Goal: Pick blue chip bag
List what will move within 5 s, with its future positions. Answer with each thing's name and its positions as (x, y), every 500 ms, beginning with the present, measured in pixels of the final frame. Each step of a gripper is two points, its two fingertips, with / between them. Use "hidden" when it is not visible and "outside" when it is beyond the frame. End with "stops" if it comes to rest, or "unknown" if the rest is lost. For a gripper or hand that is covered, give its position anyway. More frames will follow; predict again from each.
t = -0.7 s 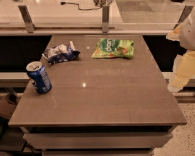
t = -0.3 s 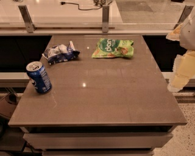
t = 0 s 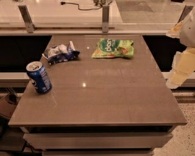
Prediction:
robot gripper: (170, 86)/(167, 34) (151, 73)/(156, 28) (134, 67)/(143, 25) (116, 63)/(128, 22) (99, 60)/(113, 19) (88, 62)/(99, 24) (77, 66)/(87, 29) (68, 68)/(78, 32) (65, 67)/(74, 34) (62, 67)/(72, 36) (62, 65)/(71, 35)

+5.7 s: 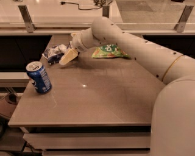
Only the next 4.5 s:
blue chip bag: (61, 54) (57, 55) (55, 55) (53, 56) (51, 56) (52, 55) (53, 53) (53, 47) (54, 42) (55, 39)
robot gripper: (62, 63)/(71, 35) (59, 66)/(67, 41) (57, 65)/(64, 45) (57, 63)/(63, 48) (56, 61)/(61, 51) (57, 59)/(61, 50) (57, 57)/(61, 48) (57, 51)/(61, 43) (58, 47)/(62, 38) (59, 44)/(63, 35)

